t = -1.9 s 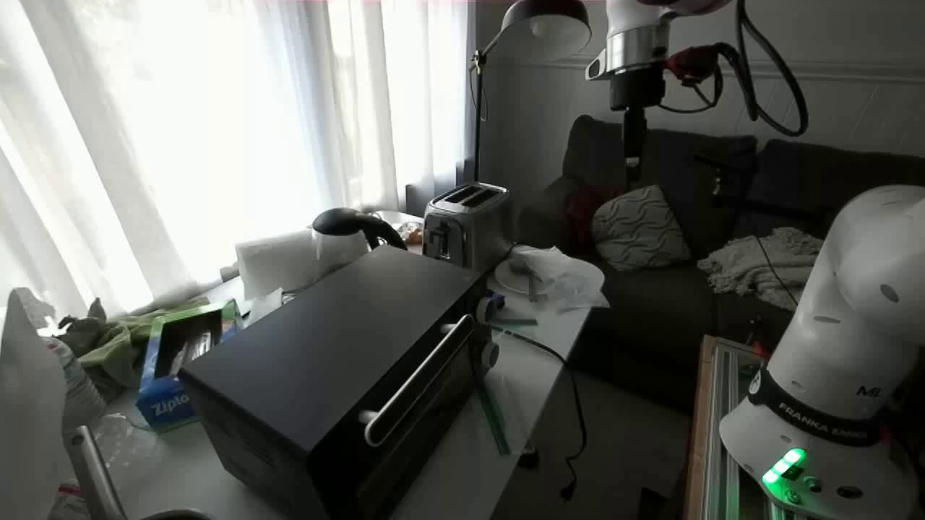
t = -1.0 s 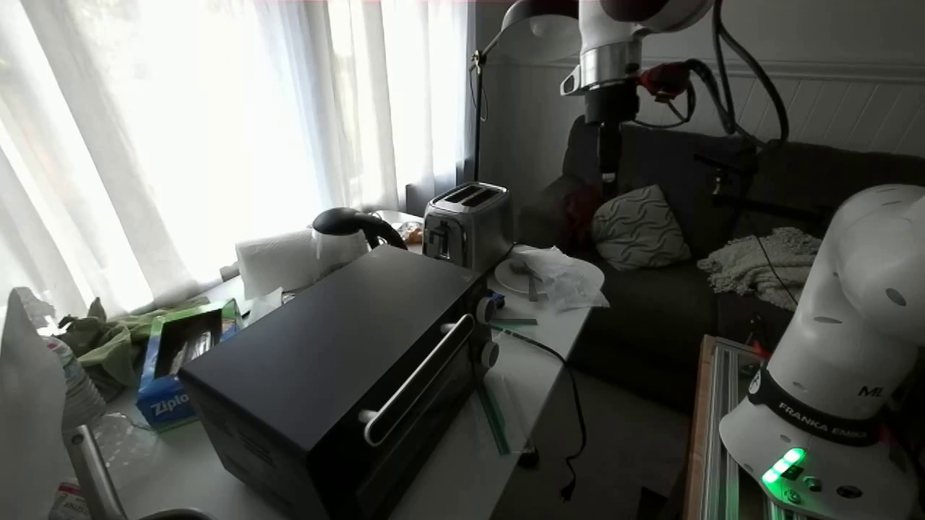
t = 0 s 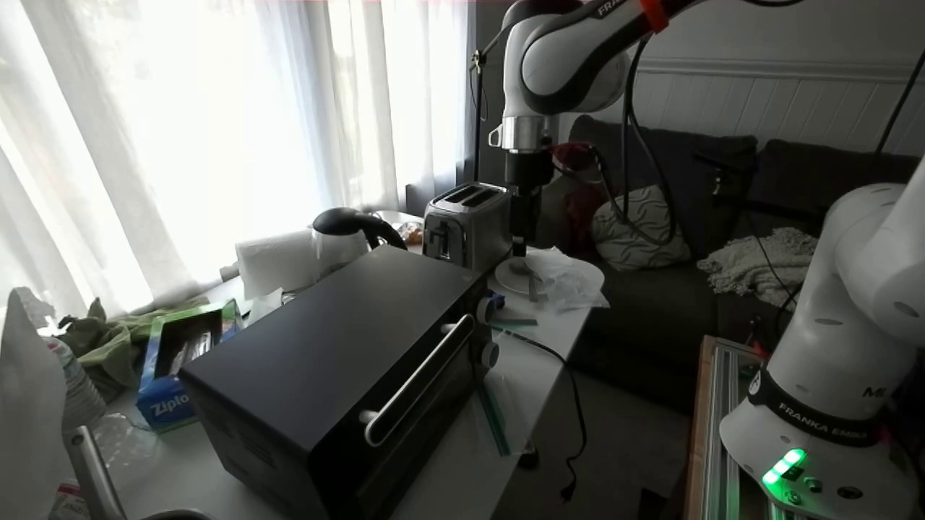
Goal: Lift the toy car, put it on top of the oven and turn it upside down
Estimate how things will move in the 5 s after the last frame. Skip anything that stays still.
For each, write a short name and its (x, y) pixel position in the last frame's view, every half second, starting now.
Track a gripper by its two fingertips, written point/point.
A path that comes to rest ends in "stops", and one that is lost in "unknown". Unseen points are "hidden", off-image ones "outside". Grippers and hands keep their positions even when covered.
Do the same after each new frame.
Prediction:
blue and red toy car: (490, 303) (490, 303) (490, 303) (490, 303) (490, 303) (490, 303) (490, 303) (490, 303) (492, 291) (494, 271) (483, 259)
gripper: (530, 240)/(520, 255) (520, 254)/(508, 269) (501, 266)/(487, 280) (499, 267)/(485, 281) (507, 275)/(491, 291) (504, 283)/(487, 300) (495, 287)/(477, 304) (490, 291)/(480, 302) (487, 289)/(482, 295) (494, 257)/(490, 264) (495, 226)/(492, 234)

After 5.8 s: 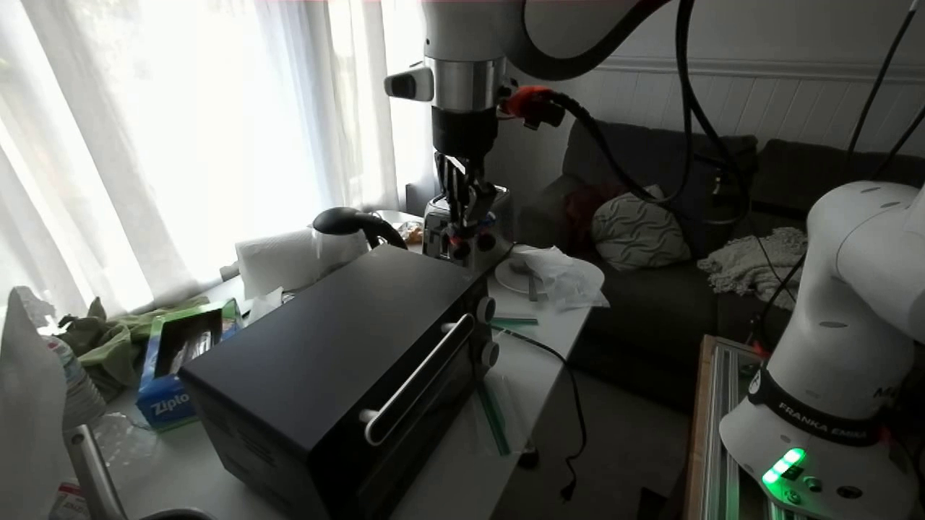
blue and red toy car: (465, 241) (448, 266) (429, 287) (402, 290) (388, 290) (378, 294) (365, 302) (360, 305) (359, 306) (356, 310) (350, 313)
gripper: (458, 225)/(466, 234) (439, 253)/(453, 261) (420, 273)/(433, 282) (390, 276)/(403, 285) (375, 270)/(398, 285) (375, 254)/(411, 279) (387, 261)/(419, 281) (384, 272)/(418, 289) (376, 284)/(411, 297) (374, 296)/(411, 305) (364, 298)/(400, 304)

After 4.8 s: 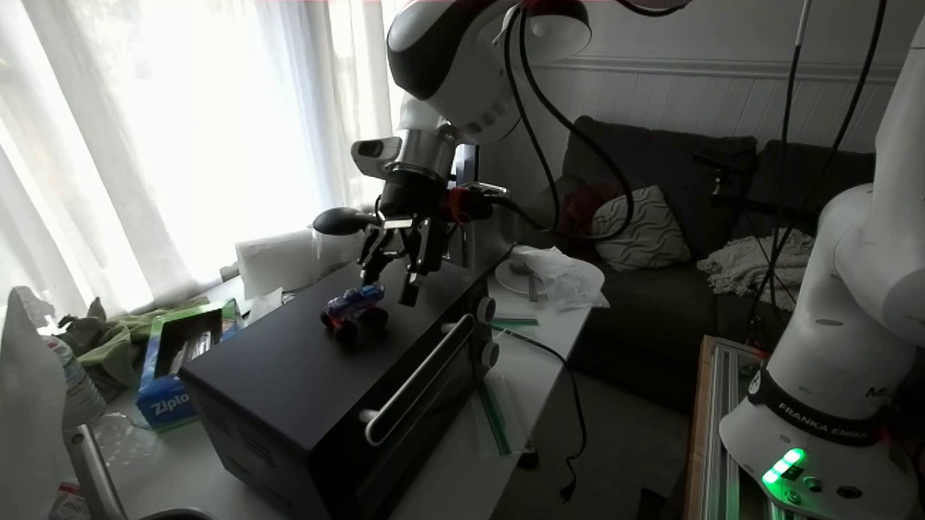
blue and red toy car: (354, 312) (350, 313) (350, 313) (350, 313) (341, 311) stops
gripper: (371, 300)/(408, 306) (354, 293)/(386, 300) (359, 295)/(389, 307) (361, 296)/(391, 307) (361, 299)/(375, 305) (370, 297)/(370, 297) (363, 287)/(375, 292) (372, 264)/(391, 278) (386, 277)/(400, 296) (378, 293)/(394, 314) (364, 282)/(370, 306)

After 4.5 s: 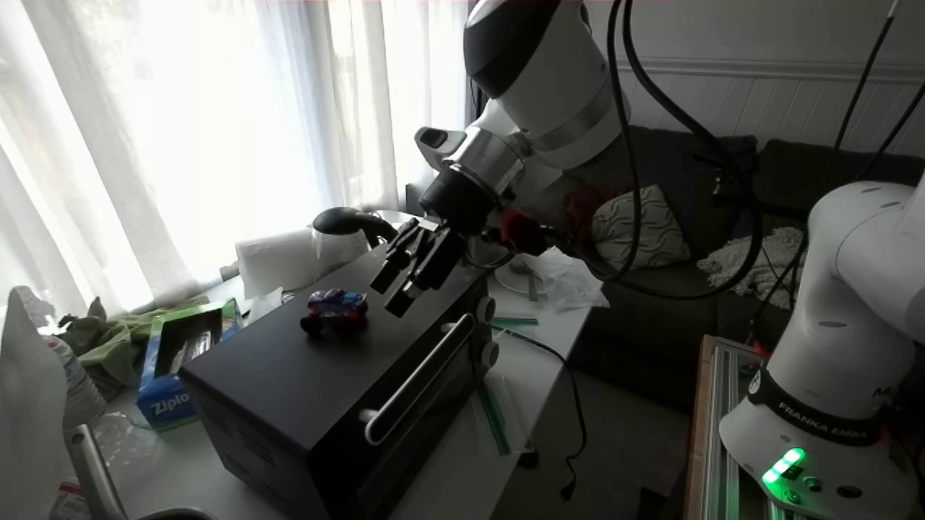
blue and red toy car: (335, 312) (335, 312) (334, 311) (333, 311) (326, 308) (330, 297) (347, 287) (365, 277) (369, 274) (362, 276) (360, 277)
gripper: (379, 292)/(394, 313) (365, 283)/(372, 307) (353, 285)/(352, 314) (337, 287)/(333, 304) (328, 286)/(326, 296) (332, 276)/(329, 285) (347, 268)/(348, 279) (370, 253)/(373, 268) (379, 220)/(388, 249) (395, 223)/(406, 247) (389, 251)/(400, 271)

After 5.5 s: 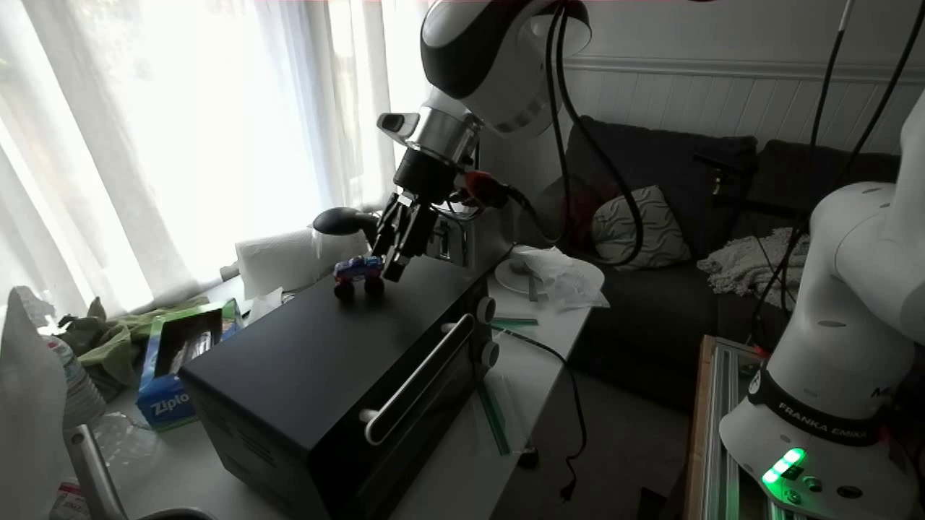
blue and red toy car: (358, 277) (343, 282) (338, 283) (333, 285) (329, 287) (330, 279) (336, 265) (356, 241) (366, 229) (375, 231) (398, 236)
gripper: (379, 262)/(391, 280) (369, 272)/(376, 282) (362, 266)/(369, 278) (358, 271)/(366, 286) (347, 277)/(350, 287) (344, 272)/(347, 282) (344, 250)/(353, 265) (360, 221)/(375, 240) (365, 201)/(381, 221) (368, 202)/(385, 222) (393, 211)/(415, 227)

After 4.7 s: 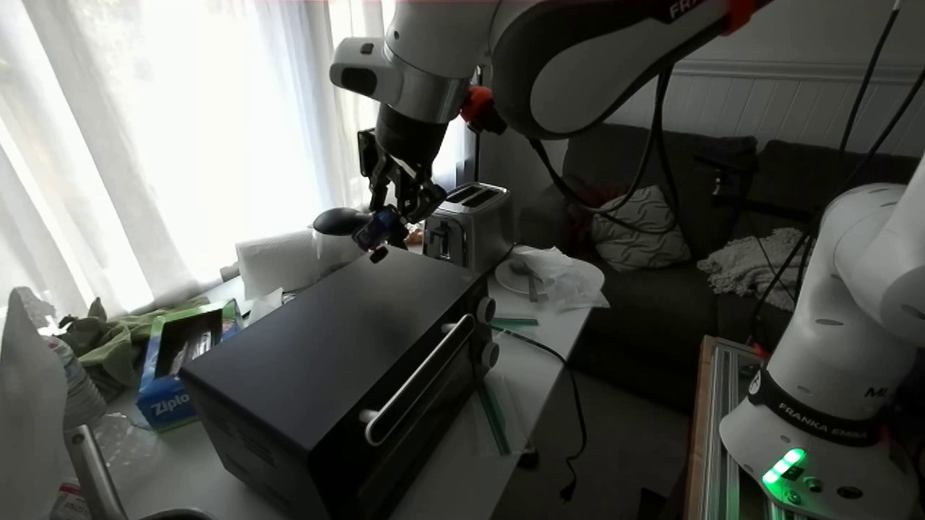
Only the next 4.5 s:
blue and red toy car: (380, 234) (405, 238) (410, 250) (413, 252) (416, 239) (416, 255) (410, 277) stops
gripper: (377, 208)/(396, 227) (398, 210)/(422, 224) (397, 227)/(424, 236) (396, 232)/(422, 237) (401, 217)/(428, 221) (398, 240)/(424, 246) (377, 292)/(403, 301) (346, 285)/(388, 303) (323, 247)/(374, 275) (339, 201)/(373, 236)

